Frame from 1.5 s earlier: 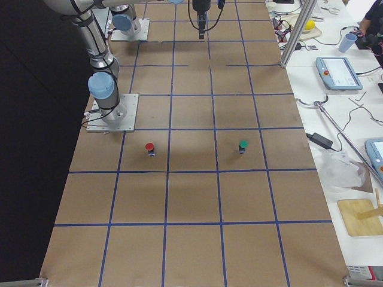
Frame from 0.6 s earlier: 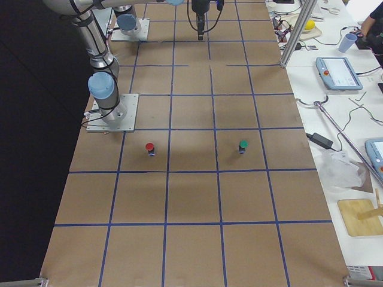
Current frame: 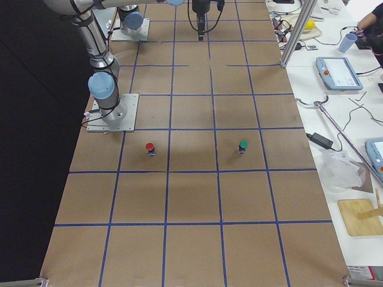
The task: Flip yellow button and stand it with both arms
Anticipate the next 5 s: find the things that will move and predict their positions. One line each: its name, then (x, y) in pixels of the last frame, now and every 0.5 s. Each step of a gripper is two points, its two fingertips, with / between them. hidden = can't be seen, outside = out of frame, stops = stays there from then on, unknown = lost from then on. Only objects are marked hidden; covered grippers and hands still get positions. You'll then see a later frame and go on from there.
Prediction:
robot's left gripper: outside outside outside outside/(195, 1) (202, 1)/(196, 5) (204, 4)/(198, 8) (201, 5)/(197, 9) (202, 5)/(199, 7) (202, 3)/(200, 5) (203, 7)/(201, 8) (205, 8)/(204, 5)

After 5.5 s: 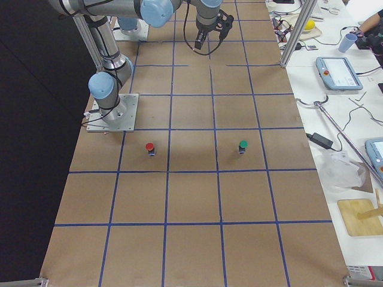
robot's right gripper: (208, 27)/(200, 45) (209, 5)/(198, 24) outside/(201, 9) outside/(199, 4) outside outside outside outside stops

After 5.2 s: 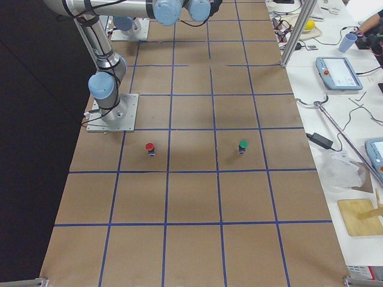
yellow button: hidden hidden hidden (186, 47) (189, 79) (192, 110) (194, 125) (196, 133) (198, 140) (198, 143) (198, 145)
robot's left gripper: outside outside (199, 0)/outside (202, 1)/outside outside/(207, 2) outside/(206, 1) outside outside stops
robot's right gripper: outside outside (193, 6)/(192, 15) (184, 46)/(187, 53) (181, 85)/(187, 90) (188, 112)/(196, 113) (193, 132)/(201, 130) (197, 139)/(203, 134) (198, 141)/(202, 135) (195, 144)/(199, 138) (196, 150)/(200, 143)

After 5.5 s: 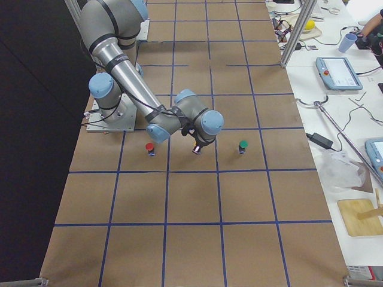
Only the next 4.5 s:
robot's right gripper: (197, 149)/(201, 142) (197, 149)/(201, 142) (197, 151)/(207, 137) (206, 137)/(219, 123) (210, 103)/(224, 91) (206, 73)/(225, 67) (205, 49)/(224, 49) (207, 36)/(225, 42) (206, 26)/(218, 36) (207, 21)/(212, 33)

